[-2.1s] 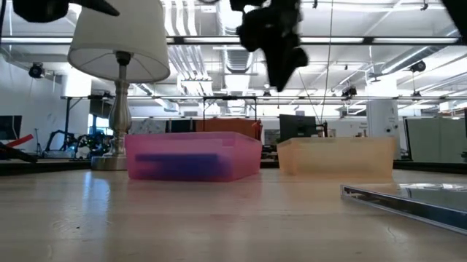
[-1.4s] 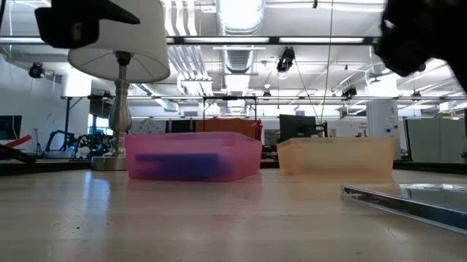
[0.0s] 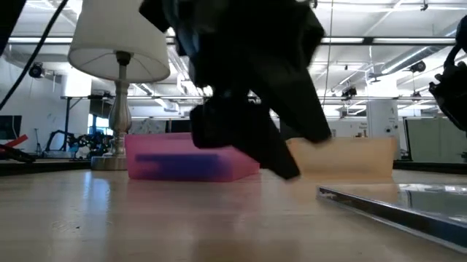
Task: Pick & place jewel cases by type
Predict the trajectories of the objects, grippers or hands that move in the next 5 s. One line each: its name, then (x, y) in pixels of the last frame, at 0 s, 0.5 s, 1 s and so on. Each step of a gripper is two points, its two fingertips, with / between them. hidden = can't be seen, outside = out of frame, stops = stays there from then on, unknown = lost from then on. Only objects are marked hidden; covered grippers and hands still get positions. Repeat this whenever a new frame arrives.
clear plastic jewel case: (427, 207) (409, 213) (390, 198) (377, 186) (371, 185) (377, 200) (370, 195) (353, 165) (336, 135) (318, 120) (300, 125)
robot's left gripper: (297, 161)/(322, 125) (292, 205)/(323, 182) (276, 213)/(304, 194) (264, 212)/(289, 195) (256, 214)/(279, 198) (252, 216)/(274, 202) (244, 221)/(263, 208) (243, 222)/(262, 209) (237, 223)/(254, 210) (224, 227)/(238, 216) (206, 231)/(215, 224)
robot's right gripper: outside outside outside (453, 76)/(466, 120) outside outside (451, 182)/outside (446, 97)/(455, 134) outside/(364, 43) (332, 39)/(326, 66) (310, 50)/(318, 78)

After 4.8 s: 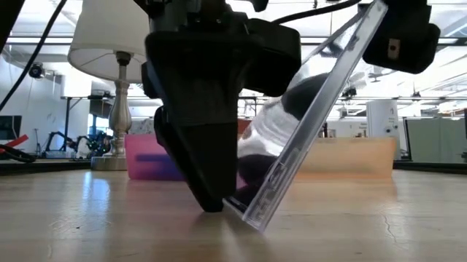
clear plastic jewel case: (306, 125) (290, 126) (252, 122) (237, 123) (239, 119) (245, 118) (241, 128) (275, 80) (332, 89) (331, 116) (331, 140)
robot's left gripper: (211, 231)/(222, 222) (201, 220)/(208, 213) (175, 216)/(182, 207) (169, 218)/(176, 210) (180, 214)/(188, 207) (176, 218)/(184, 212) (141, 189)/(151, 184) (101, 147)/(113, 132) (112, 125)/(124, 108) (117, 120)/(130, 101) (119, 116)/(133, 96)
robot's right gripper: (313, 50)/(320, 78) (302, 44)/(315, 74) (251, 27)/(265, 57) (253, 43)/(268, 71) (247, 42)/(268, 75) (242, 72)/(264, 104) (261, 92)/(267, 100) (301, 46)/(304, 49) (345, 71)/(346, 71) (332, 105)/(333, 106) (333, 117)/(343, 124)

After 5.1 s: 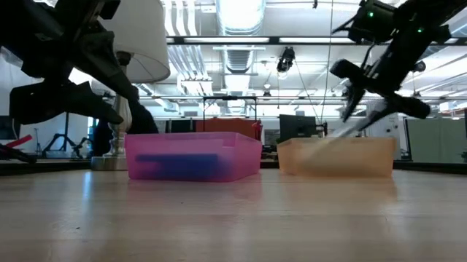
clear plastic jewel case: (332, 144) (335, 155) (338, 167) stops
robot's left gripper: (119, 116)/(133, 95) (120, 115)/(134, 94) (185, 33)/(190, 5) outside outside outside (150, 14)/outside (135, 56)/(128, 37) (129, 80)/(124, 62) (130, 89)/(127, 72) (123, 64)/(117, 45)
robot's right gripper: (343, 123)/(356, 130) (353, 91)/(367, 97) (321, 15)/(327, 29) outside outside outside outside outside outside/(386, 4) (387, 33)/(373, 51) (382, 49)/(369, 65)

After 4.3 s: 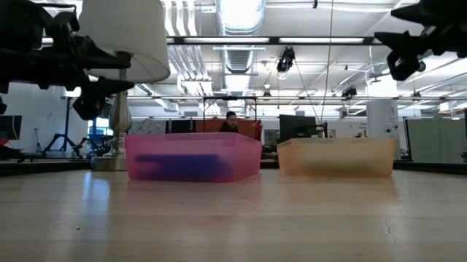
robot's left gripper: (130, 88)/(127, 72) (127, 78)/(123, 61) (121, 57)/(115, 39) (120, 82)/(116, 65) (118, 80)/(113, 62) (120, 82)/(113, 71) stops
robot's right gripper: (390, 15)/(375, 33) (382, 48)/(369, 64) (381, 51)/(370, 66) (382, 51)/(369, 66) (382, 50)/(369, 66) (382, 51)/(369, 67) (382, 51)/(369, 66) (382, 51)/(369, 66) (389, 50)/(373, 58) (389, 48)/(373, 61) (389, 49)/(373, 62)

